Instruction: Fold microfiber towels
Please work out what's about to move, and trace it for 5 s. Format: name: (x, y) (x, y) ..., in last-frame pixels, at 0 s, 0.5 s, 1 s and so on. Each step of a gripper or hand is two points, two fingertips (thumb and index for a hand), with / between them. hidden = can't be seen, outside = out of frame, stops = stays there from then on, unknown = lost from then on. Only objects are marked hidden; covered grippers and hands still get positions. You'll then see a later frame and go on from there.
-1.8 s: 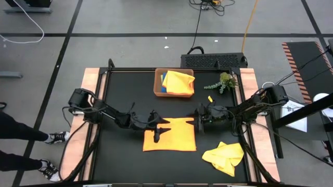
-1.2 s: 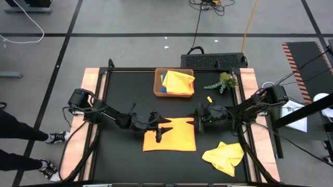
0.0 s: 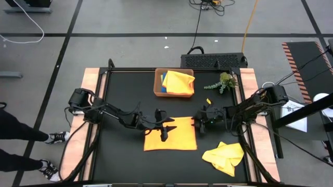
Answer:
left gripper: (177, 127)/(175, 120) (177, 126)/(175, 119) (177, 126)/(175, 119) (177, 126)/(175, 119) (177, 126)/(175, 119) (177, 124)/(175, 117) (177, 122)/(175, 114) (178, 119)/(176, 112) (179, 119)/(177, 112) (179, 118)/(177, 111) (181, 123)/(180, 116)
right gripper: (190, 125)/(191, 118) (189, 126)/(188, 119) (191, 125)/(190, 117) (193, 124)/(192, 115) (192, 122)/(191, 112) (191, 120)/(190, 110) (191, 120)/(191, 110) (192, 120)/(191, 111) (191, 120)/(191, 112) stops

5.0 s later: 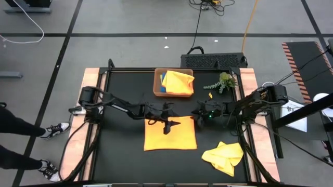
left gripper: (181, 123)/(180, 116) (186, 124)/(185, 117) (186, 122)/(186, 116) (187, 121)/(187, 115) (187, 119)/(187, 116) (185, 117)/(185, 116) (185, 115)/(185, 114) (185, 113)/(185, 111) (183, 113)/(183, 111) (182, 113)/(182, 112) (177, 120)/(177, 118)
right gripper: (190, 118)/(191, 112) (191, 117)/(192, 116) (189, 116)/(189, 115) (187, 115)/(187, 113) (186, 115)/(186, 113) (187, 118)/(187, 115) (192, 129)/(191, 121) (191, 130)/(195, 121) (191, 129)/(195, 122) (190, 127)/(191, 125) (192, 131)/(192, 130)
person's right hand: outside (4, 79)/(5, 85) (7, 90)/(8, 96) (9, 101)/(11, 107) (13, 100)/(16, 106) (9, 91)/(11, 97) outside outside outside outside outside

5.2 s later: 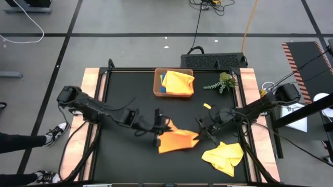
orange microfiber towel: (177, 138) (185, 154) (176, 153) (174, 147) (173, 141) (172, 136) (172, 138) (172, 139) (171, 141) stops
left gripper: (173, 131)/(173, 129) (168, 151)/(168, 149) (165, 135)/(165, 133) (163, 132)/(163, 130) (162, 128)/(162, 126) (161, 127)/(161, 126) (162, 136)/(162, 135) (161, 141)/(161, 140) (159, 151)/(159, 148) (162, 149)/(163, 145) (159, 144)/(162, 137)
right gripper: (193, 140)/(193, 138) (201, 154)/(200, 152) (190, 140)/(190, 138) (188, 137)/(188, 135) (186, 134)/(185, 132) (184, 133)/(184, 132) (183, 143)/(183, 141) (185, 147)/(184, 146) (184, 146)/(183, 143) (183, 142)/(180, 136) (185, 139)/(180, 134)
person's right hand: outside outside outside outside outside (7, 104)/(17, 108) outside outside outside (13, 139)/(17, 145) (18, 120)/(21, 126)

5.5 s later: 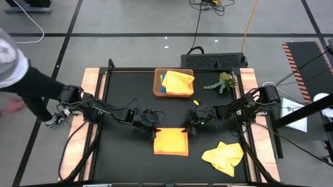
orange microfiber towel: (171, 142) (171, 142) (171, 142) (172, 142) (175, 124) (178, 97) (175, 86) (175, 82) (176, 79) stops
left gripper: (156, 138)/(161, 130) (156, 136)/(161, 131) (157, 134)/(160, 132) (159, 131)/(160, 130) (165, 113)/(165, 111) (166, 88)/(166, 86) (163, 78)/(163, 77) (161, 77)/(163, 74) (162, 79)/(164, 72) (166, 83)/(166, 75) (171, 100)/(172, 94)
right gripper: (187, 135)/(181, 132) (185, 135)/(181, 133) (183, 134)/(181, 133) (183, 132)/(182, 131) (184, 116)/(184, 114) (189, 90)/(189, 88) (188, 79)/(188, 77) (189, 76)/(188, 74) (191, 77)/(191, 72) (194, 86)/(195, 79) (196, 112)/(196, 105)
person's right hand: (22, 101)/(26, 106) (59, 64)/(60, 69) (91, 36)/(90, 43) (95, 41)/(91, 47) (120, 23)/(114, 28) (170, 5)/(165, 9) outside outside outside outside outside

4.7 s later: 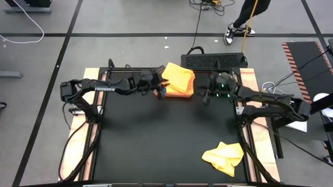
left gripper: (170, 84)/(169, 79) (171, 103)/(172, 99) (172, 108)/(172, 106) stops
right gripper: (196, 94)/(197, 87) (196, 113)/(197, 109) (197, 117)/(197, 116) (197, 119)/(197, 118) (197, 119)/(197, 118) (198, 119)/(198, 118) (198, 119)/(198, 118) (197, 121)/(197, 120) (198, 127)/(198, 125) (208, 134)/(205, 132) (215, 142)/(211, 138)

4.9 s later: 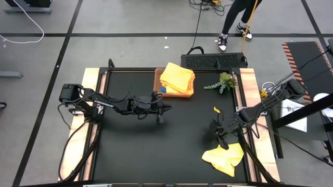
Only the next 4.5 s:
yellow microfiber towel: (225, 157) (225, 157) (225, 158) (225, 158) (222, 156) (206, 141) (196, 129) (193, 124) (192, 123) (191, 121)
left gripper: (172, 108)/(172, 106) (172, 108)/(172, 106) (172, 108)/(172, 106) (173, 109)/(173, 107) (172, 110)/(172, 108) (173, 114)/(173, 111) (175, 116)/(174, 111) (178, 114)/(176, 107) (179, 117)/(178, 110) (180, 119)/(178, 112)
right gripper: (215, 140)/(211, 137) (216, 149)/(211, 145) (219, 153)/(213, 152) (215, 155)/(213, 154) (211, 150)/(210, 149) (202, 134)/(202, 133) (196, 123)/(195, 121) (192, 119)/(193, 118) stops

